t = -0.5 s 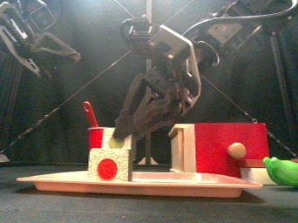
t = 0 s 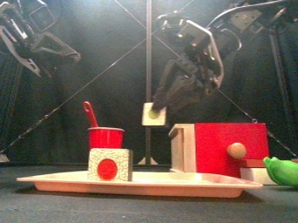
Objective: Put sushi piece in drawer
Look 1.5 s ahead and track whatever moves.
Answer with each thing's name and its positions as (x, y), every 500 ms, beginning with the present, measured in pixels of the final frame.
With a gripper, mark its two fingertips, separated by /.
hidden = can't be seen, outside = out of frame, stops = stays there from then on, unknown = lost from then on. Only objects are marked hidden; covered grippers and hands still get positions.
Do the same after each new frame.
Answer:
white sushi piece with green center: (154, 114) (197, 110) (204, 122) hidden
right gripper: (154, 110)/(162, 113) (195, 105)/(203, 108) (198, 112)/(210, 115) (198, 115)/(210, 119)

